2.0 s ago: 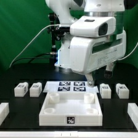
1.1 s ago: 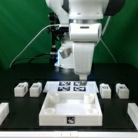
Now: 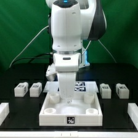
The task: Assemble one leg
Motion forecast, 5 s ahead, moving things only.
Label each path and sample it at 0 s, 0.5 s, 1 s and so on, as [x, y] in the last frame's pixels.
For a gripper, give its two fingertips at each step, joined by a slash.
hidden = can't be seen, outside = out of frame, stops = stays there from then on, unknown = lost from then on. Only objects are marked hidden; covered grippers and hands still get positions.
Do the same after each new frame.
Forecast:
white square tabletop: [71, 108] [71, 110] [72, 110] [80, 113] [101, 119] [103, 119] stops
robot gripper: [69, 104]/[68, 93] [69, 100]/[69, 97] [69, 100]/[69, 98] [76, 102]/[76, 100] [93, 107]/[92, 105] [95, 108]/[94, 105] [96, 111]/[94, 103] [96, 113]/[93, 101] [95, 113]/[92, 101] [97, 108]/[100, 96] [104, 98]/[119, 88]

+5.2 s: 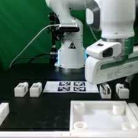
white table leg with tags: [122, 91] [122, 91] [122, 91] [122, 91] [122, 91] [124, 91] [125, 91] [123, 86] [121, 76] [122, 70] [123, 69]
robot gripper: [107, 94]/[127, 85] [108, 92]/[134, 85] [118, 90]/[137, 87] [115, 91]/[137, 90] [115, 92]/[136, 92] [117, 93]/[133, 93] [119, 93]/[130, 93] [117, 87]/[128, 86] [114, 74]/[126, 72] [114, 66]/[129, 64] [113, 64]/[130, 63]

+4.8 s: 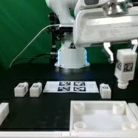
white table leg with tags: [125, 67] [125, 78] [130, 95] [130, 105] [131, 110] [132, 111] [128, 111] [128, 111] [128, 111] [129, 111] [130, 110]
robot gripper: [115, 63]/[132, 61] [115, 74]/[132, 72] [120, 90]/[137, 88] [121, 99]/[137, 97] [121, 104]/[137, 101] [122, 106]/[137, 103] [116, 107]/[137, 102] [115, 107]/[137, 102] [113, 105]/[137, 100] [113, 103]/[137, 99] [120, 106]/[137, 102]

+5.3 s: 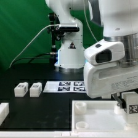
white table leg with tags: [131, 110] [131, 110] [131, 110] [132, 111] [133, 111] [133, 111] [133, 111] [133, 111] [134, 111] [135, 112] [135, 112]
robot gripper: [125, 108]/[137, 104] [125, 108]/[137, 104] [124, 106]/[137, 107] [126, 104]/[137, 109] [124, 104]/[137, 110] [121, 105]/[137, 110] [122, 106]/[137, 108] [125, 106]/[137, 106] [127, 104]/[137, 109] [129, 102]/[137, 113] [123, 102]/[137, 112]

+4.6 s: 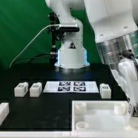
white table leg with tags: [136, 112] [135, 112] [135, 112] [132, 112] [132, 112] [132, 112] [133, 112] [133, 112] [131, 112] [130, 113] [132, 113]
robot gripper: [129, 101]/[137, 115] [122, 102]/[137, 111] [117, 109]/[137, 107] [121, 107]/[137, 109] [123, 106]/[137, 110] [123, 105]/[137, 111] [123, 104]/[137, 111] [115, 109]/[137, 108] [120, 109]/[137, 108] [121, 107]/[137, 111] [123, 105]/[135, 115]

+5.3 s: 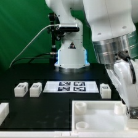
robot gripper: [125, 104]/[134, 118] [119, 105]/[137, 114] [118, 109]/[137, 110] [121, 109]/[137, 111] [124, 107]/[137, 115] [127, 106]/[136, 119] [124, 105]/[137, 116] [120, 108]/[137, 112] [118, 111]/[137, 111] [123, 109]/[137, 114] [126, 108]/[133, 116]

